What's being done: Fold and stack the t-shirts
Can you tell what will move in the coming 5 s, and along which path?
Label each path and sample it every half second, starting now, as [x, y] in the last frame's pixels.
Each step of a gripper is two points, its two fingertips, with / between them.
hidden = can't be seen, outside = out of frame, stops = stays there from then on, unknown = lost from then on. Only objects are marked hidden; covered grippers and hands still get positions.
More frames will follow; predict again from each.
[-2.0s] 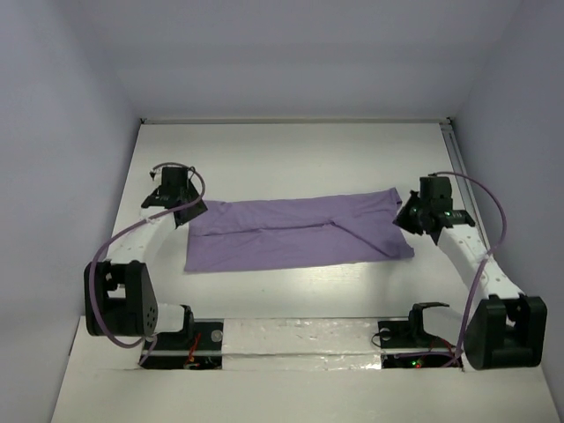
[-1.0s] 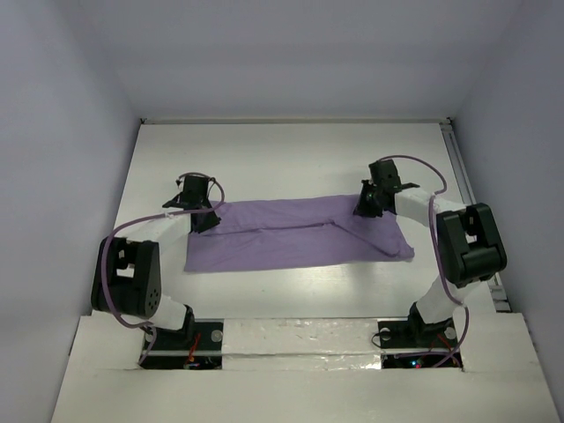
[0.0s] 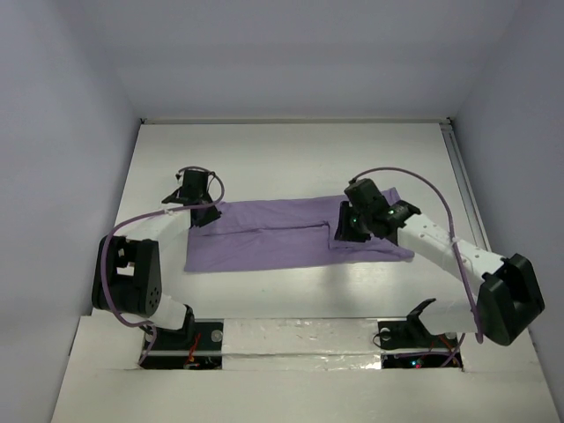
robot's left gripper: [212, 219]/[216, 217] [244, 219]/[248, 218] [286, 225]/[290, 225] [323, 221]/[327, 221] [330, 232]/[335, 232] [340, 231]/[344, 231] [342, 250]/[345, 251] [341, 258]/[344, 260] [345, 255]/[348, 256] [343, 253]/[347, 254] [338, 245]/[341, 246]
robot's right gripper: [338, 236]/[343, 237] [360, 232]/[360, 232] [360, 250]/[360, 250] [364, 235]/[364, 235] [361, 237]/[361, 237] [367, 247]/[367, 247] [359, 228]/[359, 228] [362, 248]/[362, 248] [369, 258]/[369, 258] [369, 257]/[369, 257] [371, 268]/[371, 268]

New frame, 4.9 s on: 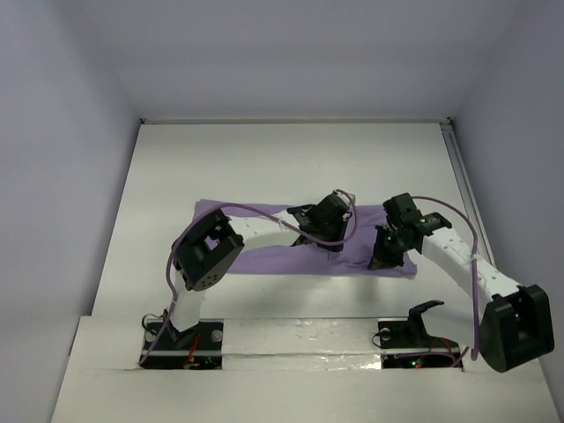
purple t-shirt: [300, 240] [300, 240] [300, 240] [300, 240] [300, 240] [301, 238] [303, 232] [305, 226] stops
robot's left gripper: [339, 247]/[343, 248] [339, 241]/[342, 243] [341, 215]/[344, 216] [330, 212]/[334, 212] [286, 208]/[290, 208] [275, 205]/[279, 204] [252, 192]/[255, 190] [254, 174]/[258, 173] [324, 213]/[328, 213] [345, 204]/[349, 204] [342, 213]/[346, 213]
robot's right gripper: [368, 268]/[368, 268] [376, 246]/[376, 246] [373, 264]/[373, 264] [383, 226]/[389, 229] [400, 205]/[406, 209] [398, 202]/[398, 202] [397, 171]/[399, 173] [399, 179]/[399, 179] [367, 226]/[367, 226] [361, 221]/[361, 221] [362, 231]/[362, 231]

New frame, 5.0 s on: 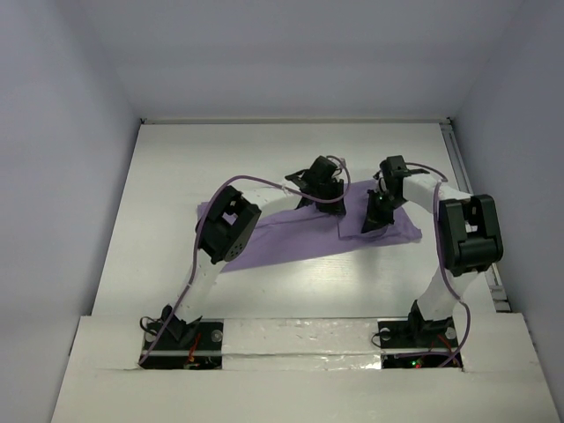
robot's left gripper: [342, 213]/[346, 213] [340, 210]/[344, 210] [339, 211]/[342, 211] [339, 211]/[342, 212] [339, 212]/[342, 212] [339, 212]/[343, 212] [339, 212]/[342, 212] [316, 228]/[321, 229] [304, 246]/[309, 247] [303, 247]/[308, 249] [299, 250]/[304, 251]
robot's right gripper: [362, 231]/[362, 231] [371, 256]/[371, 256] [384, 204]/[391, 207] [391, 214]/[396, 216] [395, 227]/[395, 227] [396, 247]/[396, 247] [401, 215]/[405, 216] [395, 188]/[402, 191] [397, 188]/[397, 188] [403, 173]/[403, 173] [397, 173]/[409, 178]

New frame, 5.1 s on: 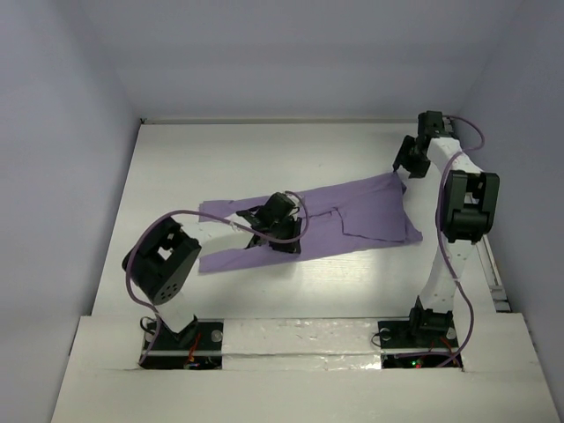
purple t-shirt: [307, 224] [307, 224] [307, 224] [307, 224] [307, 224] [307, 224] [307, 224] [303, 218] [290, 196] [290, 196] [299, 201]
robot's left gripper: [295, 249]/[300, 250] [215, 200]/[226, 195] [198, 206]/[211, 197] [200, 202]/[208, 196] [206, 199]/[207, 198] [195, 203]/[197, 201] [197, 186]/[200, 183] [234, 177]/[235, 176] [231, 190]/[232, 189] [229, 174]/[231, 173] [231, 180]/[233, 180]
robot's right gripper: [397, 171]/[411, 176] [369, 185]/[369, 185] [325, 202]/[326, 202] [311, 188]/[318, 190] [315, 195]/[321, 196] [316, 194]/[322, 196] [326, 183]/[326, 183] [379, 203]/[379, 203] [321, 129]/[325, 134] [291, 184]/[291, 185] [272, 257]/[278, 260]

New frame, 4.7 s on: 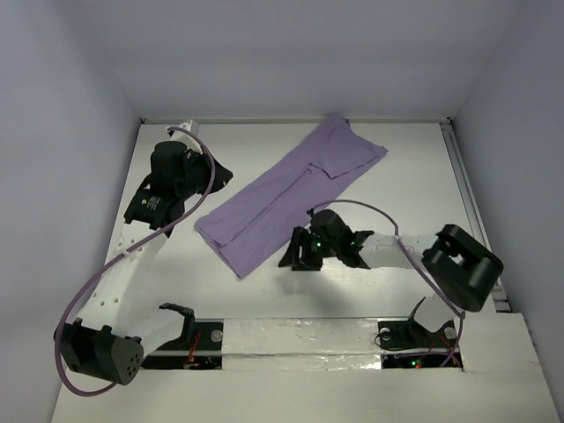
purple t-shirt: [290, 196] [304, 204] [319, 213] [324, 217] [324, 217] [324, 217] [312, 209] [303, 204] stops
robot's left gripper: [231, 174]/[232, 173] [233, 189]/[235, 188] [256, 213]/[258, 212] [252, 265]/[264, 265] [286, 170]/[297, 168] [304, 159]/[312, 156] [301, 155]/[302, 155] [247, 177]/[265, 168] [251, 272]/[266, 268] [259, 287]/[267, 284] [253, 282]/[270, 277]
robot's right gripper: [279, 261]/[290, 265] [265, 251]/[266, 252] [326, 268]/[326, 268] [348, 291]/[361, 300] [346, 277]/[349, 279] [343, 270]/[350, 273] [342, 273]/[355, 278] [339, 274]/[354, 279] [339, 286]/[349, 291] [338, 287]/[342, 290] [337, 286]/[341, 289]

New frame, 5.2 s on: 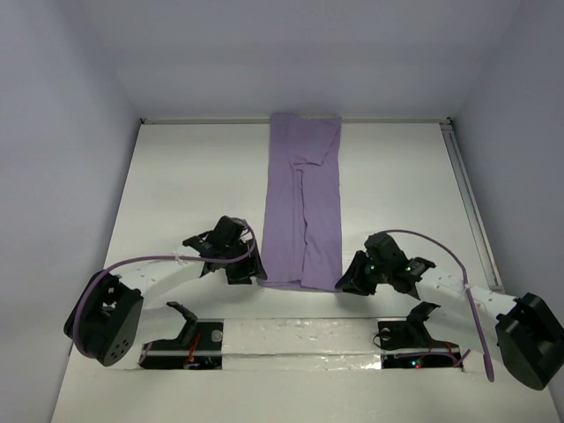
purple t-shirt: [302, 204] [302, 204] [301, 197] [299, 184] [300, 178] [300, 177] [300, 177] [300, 177] [300, 177] [300, 177] [301, 188]
robot's left gripper: [252, 281]/[266, 277] [263, 280]/[265, 279] [262, 284]/[264, 283] [259, 191]/[261, 190] [267, 173]/[269, 172] [257, 171]/[274, 166] [257, 212]/[266, 208] [261, 219]/[274, 213] [262, 223]/[271, 219] [265, 223]/[268, 221] [264, 221]/[265, 220]
robot's right gripper: [336, 286]/[341, 288] [338, 286]/[338, 286] [347, 289]/[347, 289] [344, 207]/[344, 207] [340, 177]/[340, 177] [333, 169]/[345, 172] [345, 216]/[345, 216] [321, 200]/[327, 202] [331, 227]/[337, 230] [332, 227]/[334, 229] [341, 224]/[341, 224]

